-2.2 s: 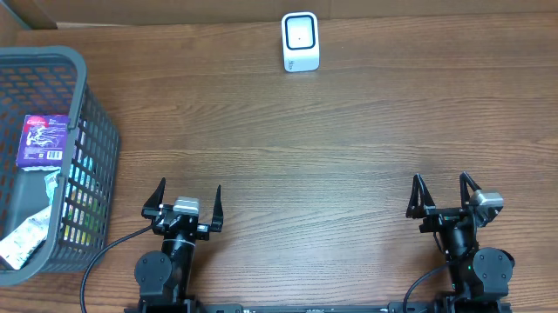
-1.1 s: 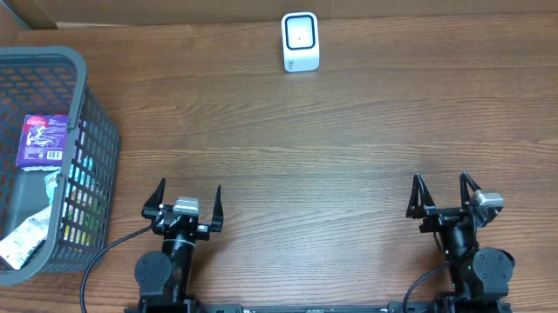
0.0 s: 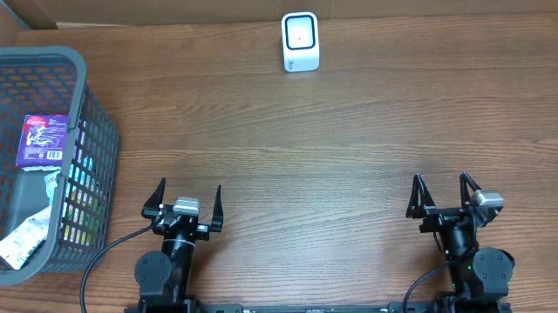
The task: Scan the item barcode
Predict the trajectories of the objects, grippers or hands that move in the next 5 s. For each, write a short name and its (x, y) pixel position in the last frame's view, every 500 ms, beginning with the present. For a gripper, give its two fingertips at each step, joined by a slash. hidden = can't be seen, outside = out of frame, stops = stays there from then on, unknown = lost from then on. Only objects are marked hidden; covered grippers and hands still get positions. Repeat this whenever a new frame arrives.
robot's left gripper: (165, 181)/(213, 187) (165, 181)/(213, 187) (170, 179)/(219, 189) (144, 143)/(202, 155) (145, 113)/(202, 123) (129, 118)/(188, 117) outside/(25, 122) outside (47, 225)/(64, 183) (72, 225)/(88, 192) (76, 217)/(87, 195)
robot's right gripper: (416, 176)/(461, 175) (416, 176)/(461, 175) (405, 179)/(450, 168) (419, 153)/(471, 136) (420, 131)/(471, 122) (417, 135)/(467, 128) (409, 132)/(455, 130) (406, 130)/(452, 129) (405, 130)/(451, 129) stops

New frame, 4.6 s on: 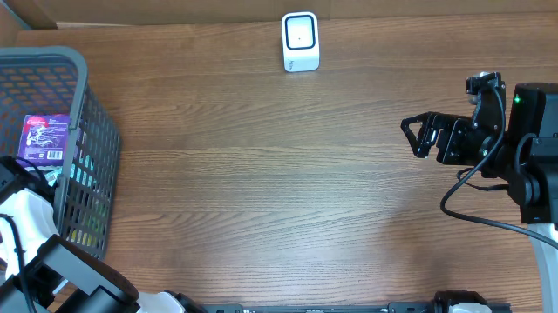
purple sanitary pad pack: (44, 141) (44, 141) (44, 141) (44, 141) (49, 144) (53, 149) (57, 159) (57, 159) (53, 152) (36, 123) (18, 94)
robot's left gripper: (77, 219)/(88, 198) (75, 219)/(89, 190) (12, 183)/(25, 149) (50, 180)/(62, 144) (56, 156)/(56, 156) (1, 114)/(1, 114) outside/(29, 108) (18, 161)/(44, 124) (30, 176)/(59, 144) (53, 162)/(54, 161) outside

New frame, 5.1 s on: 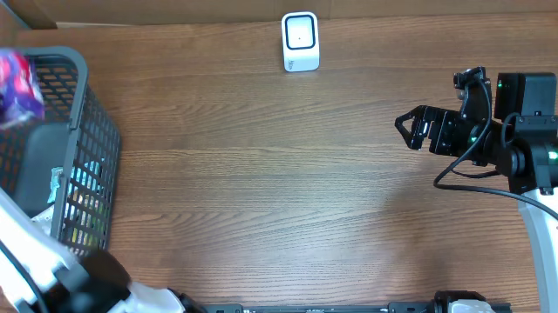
purple sanitary pad pack: (15, 89) (176, 116) (309, 146) (319, 162) (319, 162) (319, 162) (319, 162) (319, 162) (319, 162) (323, 162) (340, 166)
white tube with gold cap: (31, 235) (31, 235) (31, 235) (31, 235) (31, 235) (31, 235) hidden hidden (35, 130) (174, 78) (229, 114)
teal packet: (75, 179) (75, 179) (75, 179) (75, 179) (75, 179) (75, 179) (75, 179) (84, 172) (93, 163) hidden hidden
grey plastic basket: (51, 162) (51, 162) (51, 162) (51, 162) (51, 162) (51, 162) (51, 162) (58, 155) (61, 140) stops
robot's left gripper: outside (197, 85)/(199, 84) (293, 141)/(319, 137) (225, 89)/(270, 76) outside/(17, 121) (22, 237)/(25, 190) (55, 243)/(57, 207) (54, 210)/(54, 208) outside (202, 92)/(202, 92) (270, 155)/(270, 155)

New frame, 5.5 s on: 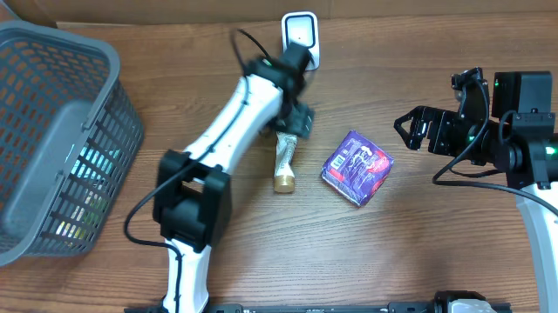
teal packet: (93, 163) (93, 163) hidden hidden (80, 150) (78, 151) (78, 151) (78, 151) (70, 143) (32, 99) (97, 83)
green and yellow packet: (81, 215) (81, 215) hidden hidden hidden (80, 199) hidden hidden hidden hidden (80, 199)
grey plastic basket: (61, 140) (61, 140) (61, 140) (57, 136) (51, 129) stops
robot's left gripper: (267, 129)/(302, 135) (183, 90)/(212, 92) (141, 74)/(179, 81) (116, 84)/(154, 87) (92, 82)/(131, 80) outside (34, 165)/(53, 127) (62, 170)/(80, 135) (79, 162)/(87, 149) (56, 124)/(57, 123) (94, 41)/(95, 40)
robot's right gripper: (396, 131)/(438, 135) (396, 128)/(438, 132) (394, 128)/(435, 133) (393, 129)/(435, 134) (393, 128)/(435, 133) (393, 129)/(435, 134) (393, 132)/(434, 137) (393, 139)/(434, 145) (393, 141)/(434, 147) (393, 136)/(434, 142) (392, 134)/(433, 140)

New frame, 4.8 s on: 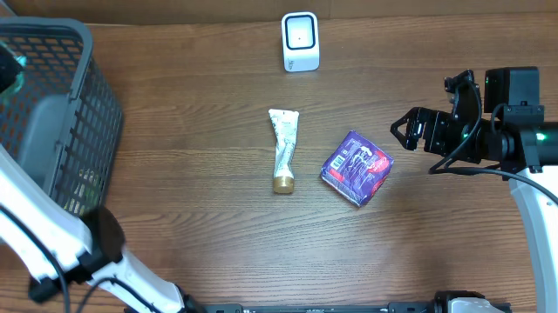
teal packet: (9, 73) (230, 97) (246, 139) (255, 162) stops
green and yellow packet: (80, 199) (80, 199) (80, 199) (80, 199) (80, 199) (80, 199) (81, 198) (82, 197) (84, 196) (125, 176) (167, 157)
robot's left gripper: (3, 64)/(4, 63) (229, 109)/(231, 109) (241, 162)/(267, 168) (118, 75)/(157, 61) (1, 197)/(17, 161) (54, 209)/(71, 177) (62, 207)/(80, 185) (53, 202)/(85, 184) (81, 191)/(91, 188) (37, 156)/(37, 156) (126, 67)/(127, 67)

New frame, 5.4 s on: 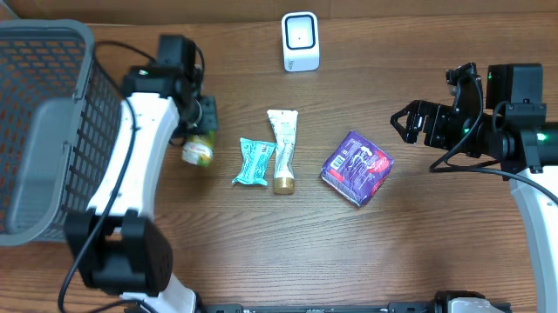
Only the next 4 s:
teal packet: (255, 162) (260, 160) (265, 158) stops
green and yellow packet: (200, 142) (216, 150) (232, 158) (238, 162) stops
robot's left gripper: (200, 127)/(200, 127) (236, 154)/(253, 151) (193, 68)/(225, 65) (162, 72)/(219, 66) stops
robot's right gripper: (392, 126)/(433, 131) (392, 127)/(433, 132) (392, 131)/(433, 137) (362, 167)/(389, 169) (325, 199)/(346, 196) (381, 154)/(417, 164) (376, 174)/(387, 175) (382, 163)/(407, 169) (368, 158)/(388, 155)

